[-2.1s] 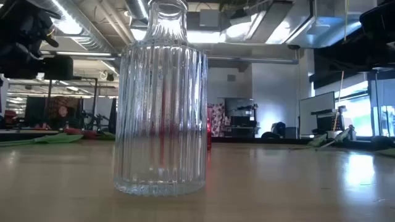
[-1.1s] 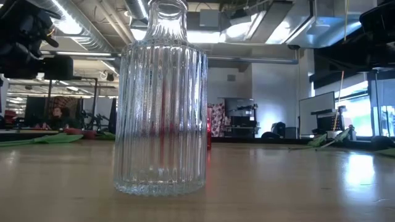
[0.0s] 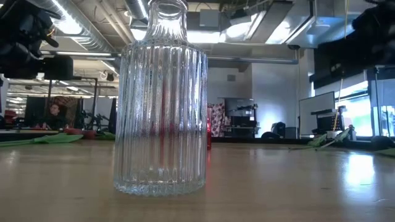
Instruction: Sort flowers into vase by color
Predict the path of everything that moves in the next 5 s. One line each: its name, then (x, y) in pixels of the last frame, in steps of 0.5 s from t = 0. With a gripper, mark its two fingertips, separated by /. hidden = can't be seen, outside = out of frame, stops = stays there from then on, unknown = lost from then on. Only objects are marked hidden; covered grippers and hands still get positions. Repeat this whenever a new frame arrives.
dark tulip with green leaves: (339, 137) (339, 137) (339, 137) (339, 137) (339, 137) (339, 137) (338, 137) (335, 137) (331, 137) (327, 134) (322, 127)
robot's right gripper: (319, 43)/(319, 44) (305, 40)/(305, 41) (288, 45)/(288, 46) (270, 81)/(286, 87) (301, 115)/(321, 116) (317, 130)/(338, 132) (309, 136)/(326, 141) (329, 131)/(342, 134) (337, 140)/(342, 142) (321, 121)/(321, 121) (303, 114)/(303, 114)

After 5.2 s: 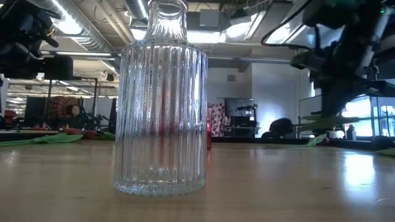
dark tulip with green leaves: (320, 124) (321, 148) (320, 147) (270, 67) (222, 15) (195, 12) (192, 20) (188, 33) (185, 40) stops
robot's right gripper: (323, 116)/(324, 116) (333, 142)/(333, 142) (333, 159)/(331, 158) (266, 91)/(266, 91) outside outside (180, 15)/(180, 16) (204, 35)/(208, 43) (291, 66)/(306, 67) (381, 140)/outside (389, 157)/outside

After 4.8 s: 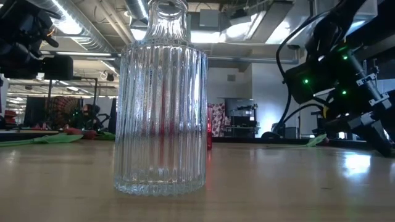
dark tulip with green leaves: (384, 146) (363, 140) (285, 74) (219, 11) (215, 10) (214, 13) (210, 30) (209, 41) stops
robot's right gripper: (394, 156)/outside (368, 151)/(372, 149) (252, 60)/(253, 60) outside outside outside (212, 18)/(215, 25) outside outside outside outside

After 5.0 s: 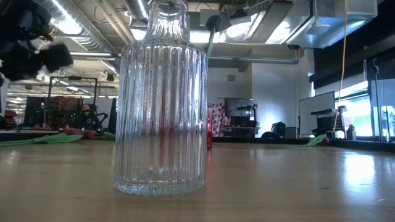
dark tulip with long leaves: hidden hidden hidden hidden hidden hidden hidden (2, 76) hidden (22, 83) hidden
robot's left gripper: (37, 76)/(52, 70) (94, 60)/(97, 47) outside outside outside outside outside outside outside outside outside

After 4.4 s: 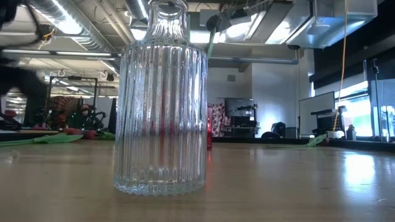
dark tulip with long leaves: (22, 83) hidden hidden hidden (202, 11) (199, 11) (201, 14) (210, 30) (226, 35) stops
robot's left gripper: outside outside outside outside outside outside outside (188, 1)/outside outside outside outside
robot's right gripper: outside outside outside outside outside outside outside outside (278, 49)/(294, 54) (295, 124)/(312, 127) (301, 145)/(311, 147)

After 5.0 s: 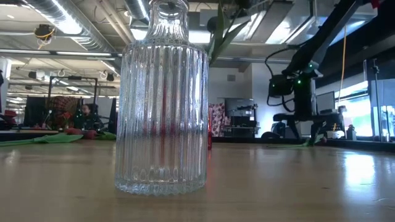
red tulip with green leaves: (310, 142) (262, 77) (214, 12) (211, 21) (210, 22) (204, 15) hidden hidden hidden hidden hidden
robot's left gripper: outside (162, 8)/outside outside (201, 13)/(203, 4) (202, 9)/(203, 5) (199, 5)/(199, 5) (180, 19)/(180, 19) (184, 38)/(184, 38) (187, 59)/(188, 58) (171, 80)/(175, 76) (149, 58)/(154, 55)
robot's right gripper: (301, 145)/(311, 147) (259, 96)/(259, 97) (212, 16)/(212, 16) (205, 15)/(206, 15) (204, 18)/(204, 18) (203, 16)/(206, 21) (207, 2)/(213, 11) outside/(217, 4) stops

